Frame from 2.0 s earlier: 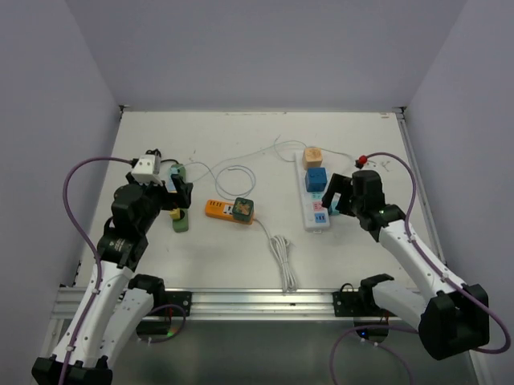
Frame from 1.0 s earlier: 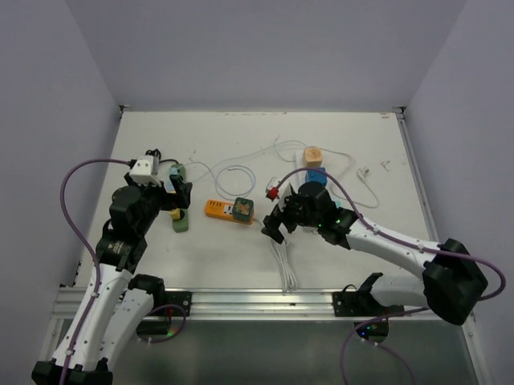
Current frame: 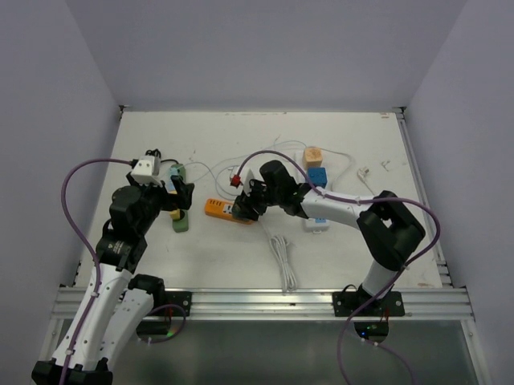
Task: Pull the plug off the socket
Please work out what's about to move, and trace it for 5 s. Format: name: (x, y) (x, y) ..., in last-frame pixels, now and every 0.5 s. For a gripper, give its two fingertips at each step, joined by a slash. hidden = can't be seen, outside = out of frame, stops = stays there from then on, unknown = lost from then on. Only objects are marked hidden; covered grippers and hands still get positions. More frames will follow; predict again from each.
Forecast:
dark green cube plug: (243, 209) (247, 213) (248, 213) (250, 213) (250, 213) (253, 212) (255, 198) (256, 176) (257, 158) (257, 162) (265, 163)
orange power strip: (229, 212) (233, 216) (235, 216) (236, 216) (237, 216) (240, 215) stops
robot's left gripper: (164, 181)/(193, 184) (183, 181)/(193, 182) (232, 218)/(232, 218) (237, 204)/(237, 204) (238, 209)/(238, 209) (237, 213)/(237, 213) (239, 211)/(239, 211) (246, 194)/(259, 194) (213, 161)/(237, 163) (178, 183)/(208, 186) (175, 184)/(205, 188)
robot's right gripper: (239, 213)/(244, 200) (242, 218)/(248, 204) (243, 218)/(250, 203) (245, 219)/(251, 204) (246, 218)/(252, 203) (249, 215)/(256, 202) (248, 208)/(255, 193) (267, 165)/(281, 159) (252, 155)/(265, 156) (250, 157)/(267, 161) (260, 149)/(283, 151)

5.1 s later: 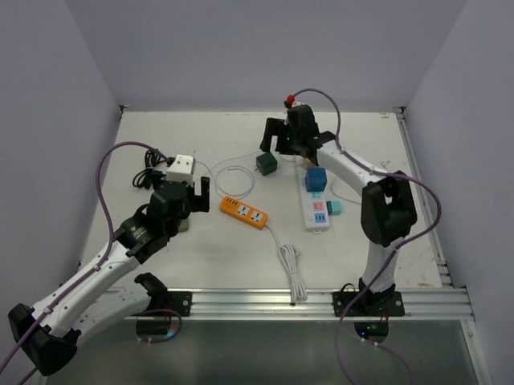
robot's left gripper: (175, 185)/(206, 189) (187, 186)/(215, 192) (249, 197)/(272, 207) (286, 199)/(307, 211) (294, 202)/(314, 212) (295, 202)/(315, 212) (294, 202)/(314, 211) (291, 202)/(310, 210) (289, 203)/(308, 211) stops
robot's right gripper: (262, 147)/(285, 149) (327, 174)/(351, 180) (338, 198)/(352, 212) (331, 204)/(347, 213) (328, 205)/(347, 210) (326, 204)/(343, 208) (326, 204)/(343, 206) (326, 201)/(339, 202) (324, 203)/(341, 203) (325, 212)/(342, 211) (326, 215)/(345, 215)

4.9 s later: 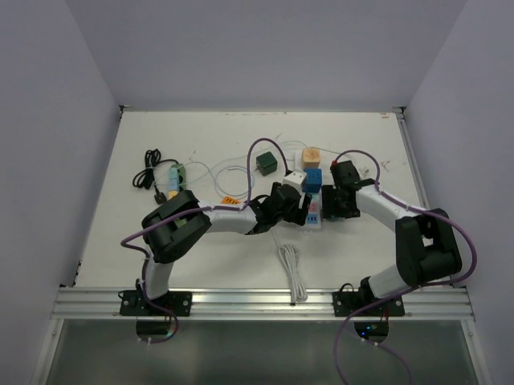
small teal plug: (331, 211) (329, 209) hidden hidden (285, 168) hidden (235, 172) stops
robot's left gripper: (287, 204)/(306, 212) (280, 205)/(301, 216) (273, 188)/(298, 201) (226, 188)/(254, 197) (206, 193)/(236, 198) (200, 198)/(230, 203) (203, 202)/(232, 208) (222, 206)/(248, 215) (248, 207)/(272, 217) (257, 204)/(281, 215) (277, 197)/(299, 208)
robot's right gripper: (327, 216)/(345, 216) (323, 213)/(341, 212) (326, 211)/(339, 210) (316, 189)/(329, 188) (255, 178)/(266, 174) (236, 176)/(248, 172) (233, 176)/(251, 170) (270, 158)/(294, 153) (295, 181)/(323, 179) (300, 183)/(323, 182) (305, 190)/(323, 189)

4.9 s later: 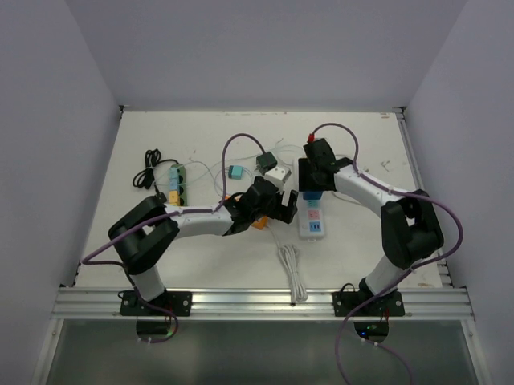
white power strip with coloured sockets: (308, 199) (316, 208) (320, 212) (320, 212) (319, 204) (318, 195) (317, 194) (317, 196) (316, 200) (315, 204) (314, 206)
blue cube plug: (312, 188) (321, 196) (327, 202) (328, 203) (328, 197) (327, 191) (326, 189) (328, 190) (334, 185) (330, 178) (318, 172)
tan cube plug: hidden (320, 176) (322, 178) (324, 178) (326, 172) (330, 165) (330, 164) (330, 166) (329, 170) (320, 172) (313, 174)
robot's left gripper: (273, 198)/(296, 209) (290, 204)/(311, 213) (295, 204)/(315, 212) (295, 203)/(315, 211) (301, 211)/(319, 217) (313, 221)/(322, 223) (313, 223)/(319, 224) (315, 223)/(320, 224) (312, 227)/(317, 227) (310, 231)/(322, 232) (295, 222)/(315, 229)
robot's right gripper: (304, 187)/(321, 186) (312, 200)/(330, 199) (318, 199)/(335, 202) (321, 198)/(337, 202) (322, 197)/(336, 202) (321, 187)/(335, 192) (320, 189)/(337, 191) (319, 188)/(337, 189) (329, 183)/(344, 188) (330, 176)/(345, 181) (313, 171)/(327, 173)

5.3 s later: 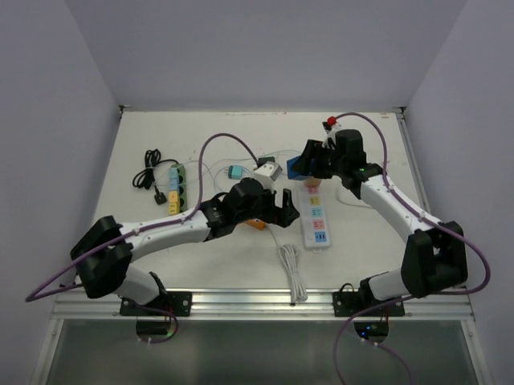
white power strip with coloured sockets: (313, 207) (313, 207) (313, 207) (313, 207) (313, 207) (313, 207) (314, 208) (315, 209) (317, 208) (320, 206) (324, 202)
blue cube plug: (298, 168) (260, 177) (251, 172) (256, 177) (267, 187) (271, 188) hidden hidden (271, 187) stops
tan cube plug: (312, 175) (312, 175) (312, 175) (312, 175) (312, 175) (312, 175) (313, 176) (318, 177) (327, 177) (333, 175) (335, 171)
robot's left gripper: (275, 205)/(298, 214) (232, 201)/(257, 206) (221, 202)/(247, 206) (222, 205)/(247, 208) (230, 208)/(255, 212) (257, 207)/(279, 213) (275, 206)/(297, 212) (289, 203)/(310, 209) (302, 209)/(322, 213) (313, 211)/(322, 213) (317, 208)/(324, 208)
robot's right gripper: (292, 167)/(307, 169) (251, 178)/(265, 177) (243, 170)/(257, 170) (242, 164)/(261, 163) (277, 136)/(297, 135) (301, 169)/(326, 167) (305, 176)/(321, 175) (317, 183)/(333, 184) (325, 177)/(340, 182) (327, 175)/(341, 181) (331, 171)/(346, 176)

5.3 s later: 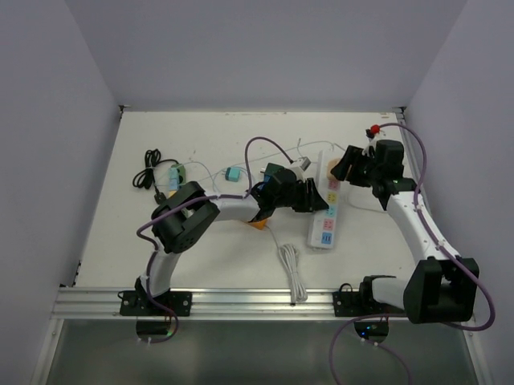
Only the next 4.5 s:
tan cube plug: (337, 169) (337, 171) (337, 173) (337, 170) (349, 167) (349, 164) (348, 164) (345, 163) (298, 180) (288, 171)
robot's left gripper: (320, 206)/(327, 206) (321, 210)/(327, 209) (317, 210)/(322, 209) (318, 207)/(324, 206) (322, 206)/(328, 205) (316, 206)/(322, 204) (318, 200)/(336, 198) (298, 196)/(319, 199) (256, 161)/(283, 171) (183, 173)/(214, 178)
robot's right gripper: (333, 170)/(348, 174) (331, 174)/(347, 176) (334, 174)/(348, 179) (331, 172)/(347, 175) (339, 170)/(355, 174) (346, 164)/(360, 170) (345, 163)/(359, 169) (342, 163)/(356, 169) (295, 180)/(308, 183) (284, 170)/(296, 174)

